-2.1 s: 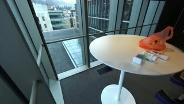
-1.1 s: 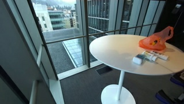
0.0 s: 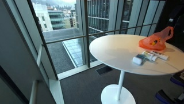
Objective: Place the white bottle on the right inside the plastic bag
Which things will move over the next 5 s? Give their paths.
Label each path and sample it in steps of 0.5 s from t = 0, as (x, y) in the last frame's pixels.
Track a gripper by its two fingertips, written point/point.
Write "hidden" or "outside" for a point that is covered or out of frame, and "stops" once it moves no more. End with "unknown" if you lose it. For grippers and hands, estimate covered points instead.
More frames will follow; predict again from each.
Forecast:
white bottle with dark label: (160, 55) (160, 55) (160, 55) (160, 55) (160, 55) (160, 55) (160, 54) (162, 51) (164, 47) (167, 44) (170, 41)
gripper: (178, 26)/(169, 27) (175, 33)/(166, 34) (174, 44)/(165, 44) (174, 49)/(166, 49) (169, 51)/(161, 53) (167, 54)/(159, 56) (163, 56)/(159, 57) (164, 54)/(160, 55) (168, 51)/(163, 52) (171, 46)/(165, 46) (173, 43)/(167, 43)

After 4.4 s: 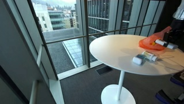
white bottle with dark label: (166, 44) (169, 41) (172, 40) (169, 40) (166, 41) (162, 41) (158, 41) (155, 41) (154, 43) (153, 45) (151, 47)
gripper: (170, 46)/(165, 47) (173, 43)/(166, 44) (175, 42)/(169, 42) (174, 42)/(167, 42) (170, 43)/(164, 42) (165, 43)/(159, 42) (160, 42)/(154, 42) (157, 42)/(152, 41) (156, 44)/(151, 44) (157, 46)/(151, 46) (158, 43)/(149, 44)

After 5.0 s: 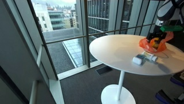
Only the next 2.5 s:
gripper: (158, 43)/(149, 44) (157, 40)/(148, 40) (157, 41)/(148, 41) (162, 40)/(153, 40) (170, 34)/(160, 35) (174, 27)/(164, 28)

